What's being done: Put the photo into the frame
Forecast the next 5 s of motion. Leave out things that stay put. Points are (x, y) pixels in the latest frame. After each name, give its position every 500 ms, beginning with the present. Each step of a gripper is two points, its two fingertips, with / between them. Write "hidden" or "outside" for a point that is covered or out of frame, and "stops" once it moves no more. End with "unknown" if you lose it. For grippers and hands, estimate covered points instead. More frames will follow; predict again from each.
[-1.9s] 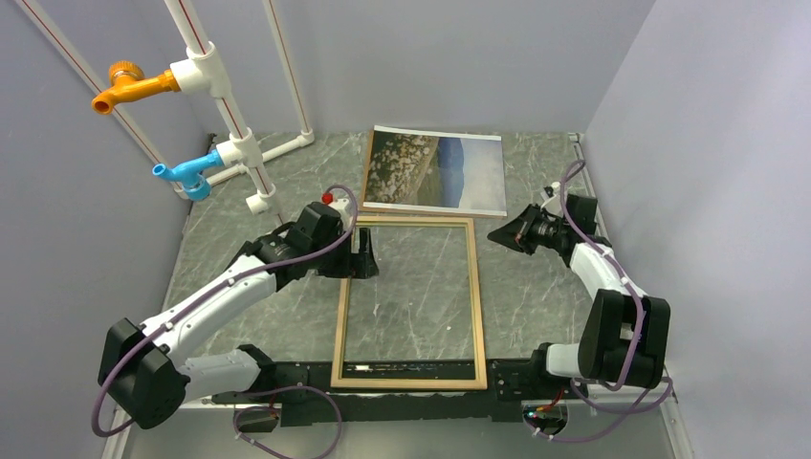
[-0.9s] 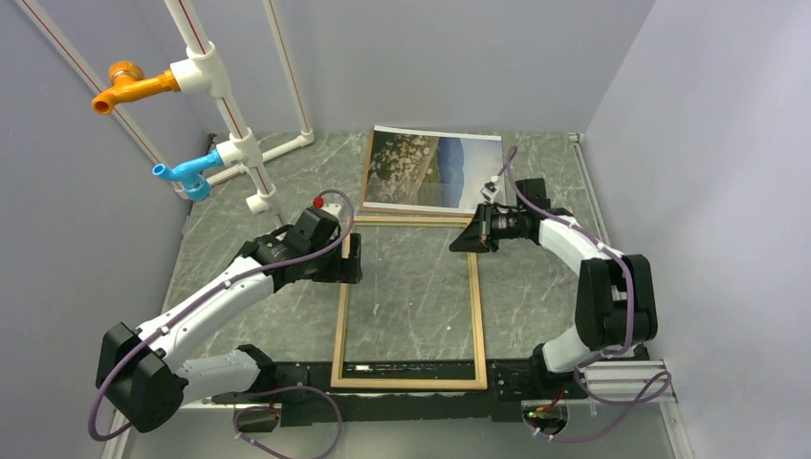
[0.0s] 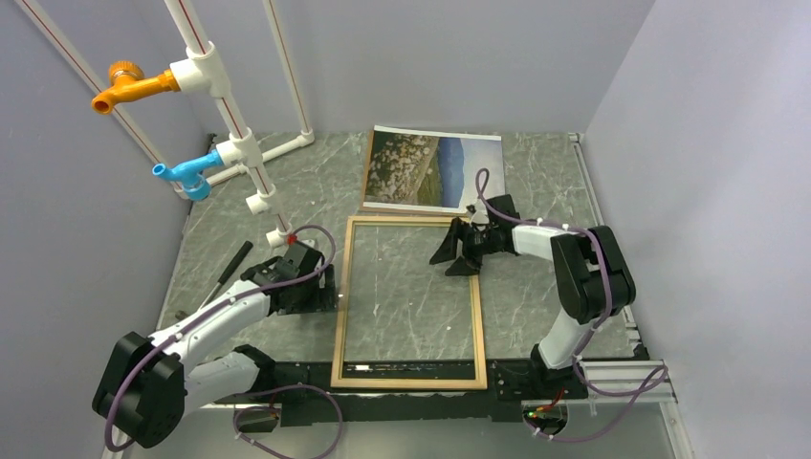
clear plastic sheet: (411, 289) (409, 288) (407, 287) (407, 284) (406, 270) (410, 254) (416, 246) stops
robot's left gripper: (299, 309)/(333, 306) (302, 308)/(334, 305) (303, 308)/(335, 304) (303, 308)/(335, 304) (302, 296)/(335, 293) (308, 292)/(340, 289) (324, 312)/(352, 311) (339, 311)/(352, 310) (338, 310)/(342, 309) (330, 313)/(345, 309) (319, 306)/(344, 300)
robot's right gripper: (430, 261)/(445, 272) (421, 272)/(430, 283) (412, 266)/(417, 275) (407, 268)/(408, 269) (412, 256)/(412, 256) (432, 238)/(432, 238) (458, 215)/(458, 215) (471, 220)/(471, 220) (468, 222)/(468, 222) (458, 225)/(459, 225) (451, 227)/(451, 227)

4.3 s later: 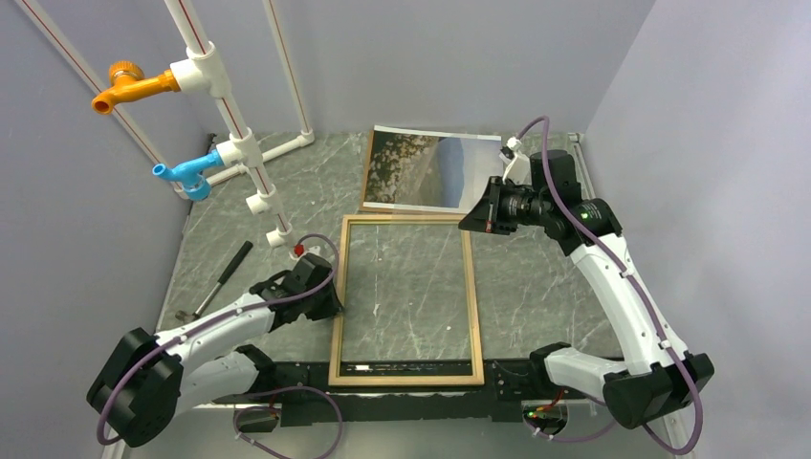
clear plastic sheet: (419, 250) (417, 251) (412, 257) (410, 261) (409, 264) (408, 267) stops
robot's left gripper: (337, 310)/(341, 309) (322, 307)/(347, 301) (314, 310)/(338, 306) (320, 313)/(336, 309) (325, 317)/(336, 314) (326, 316)/(336, 313) stops
robot's right gripper: (461, 224)/(461, 224) (454, 229)/(454, 229) (445, 240)/(446, 240) (442, 242)/(442, 243) (440, 246)/(440, 246) (438, 251)/(439, 251) (433, 260)/(433, 260) (429, 261)/(429, 261) (426, 256)/(426, 256) stops

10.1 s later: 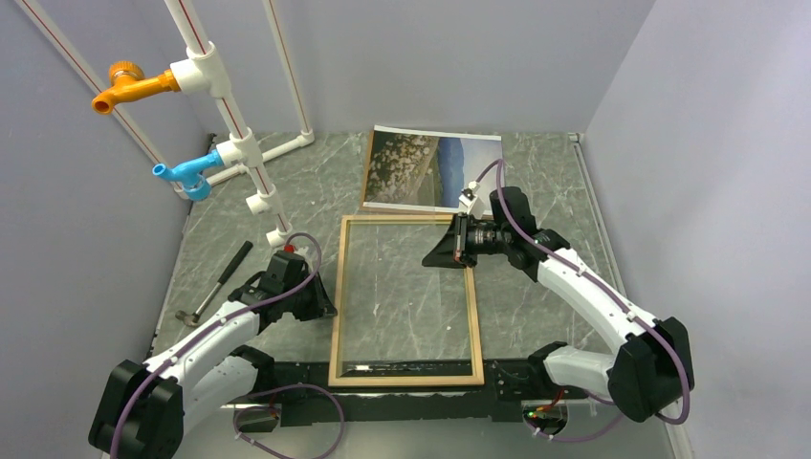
clear plastic sheet: (399, 278) (401, 282) (402, 286) (403, 289) (404, 290) (405, 292) stops
robot's left gripper: (331, 313)/(335, 312) (331, 313)/(335, 312) (331, 313)/(335, 312) (331, 313)/(335, 312) (331, 313)/(335, 312) (331, 312)/(335, 312) (332, 312)/(335, 311) (332, 312)/(335, 311) (332, 312)/(335, 311) (331, 311)/(335, 310) (318, 294)/(339, 291)
robot's right gripper: (423, 262)/(423, 262) (431, 267)/(431, 267) (439, 270)/(439, 270) (443, 277)/(443, 277) (441, 282)/(445, 283) (435, 284)/(448, 287) (432, 284)/(459, 290) (433, 290)/(462, 294) (437, 292)/(469, 295) (439, 291)/(473, 294) (442, 289)/(476, 292)

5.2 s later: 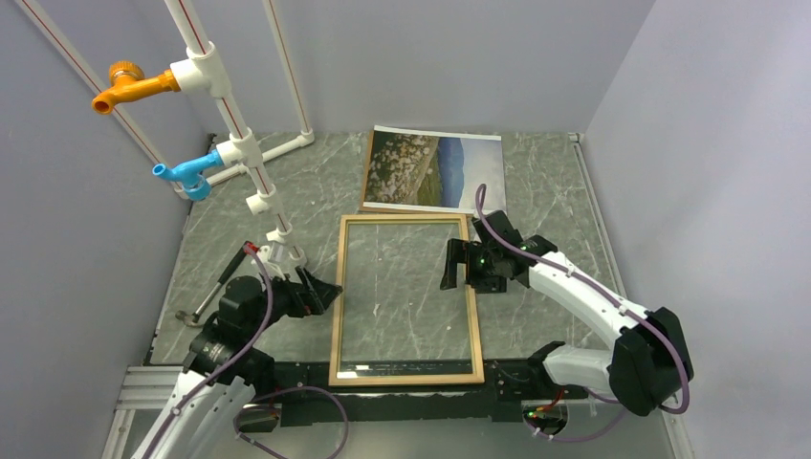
robot's left gripper: (315, 288)/(341, 287) (334, 298)/(358, 303) (339, 291)/(371, 303) (351, 266)/(384, 283) (380, 237)/(412, 252) (370, 217)/(400, 222) (381, 226)/(406, 231) (381, 229)/(405, 233) (378, 230)/(403, 235) (376, 235)/(400, 240) (371, 208)/(393, 210)
robot's right gripper: (442, 286)/(475, 290) (439, 283)/(472, 287) (442, 278)/(474, 285) (470, 247)/(499, 261) (485, 219)/(512, 236) (493, 196)/(518, 213) (493, 186)/(511, 198) (492, 193)/(495, 195) (492, 198)/(492, 198) (494, 209)/(494, 209) (489, 204)/(500, 215)

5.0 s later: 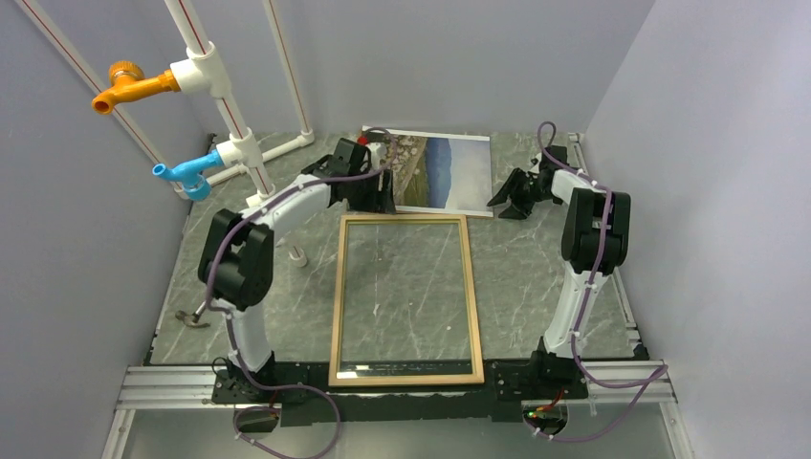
landscape photo: (423, 171) (423, 171) (423, 171) (424, 171) (428, 170) (430, 171) (447, 166) (471, 159) (479, 186) (478, 199) (474, 205)
robot's left gripper: (372, 210)/(394, 212) (350, 196)/(372, 195) (352, 198)/(372, 198) (353, 198)/(371, 198) (357, 199)/(375, 199) (355, 200)/(375, 201) (361, 184)/(391, 189) (396, 192)/(428, 214) (419, 216)/(448, 248) (447, 204)/(476, 237) (456, 192)/(480, 221)
robot's right gripper: (489, 205)/(499, 215) (485, 196)/(497, 210) (480, 194)/(492, 207) (479, 189)/(491, 201) (479, 201)/(486, 210) (484, 206)/(484, 207) (492, 185)/(492, 186) (503, 165)/(503, 165) (517, 162)/(517, 163) (511, 175)/(511, 175) (506, 183)/(506, 183)

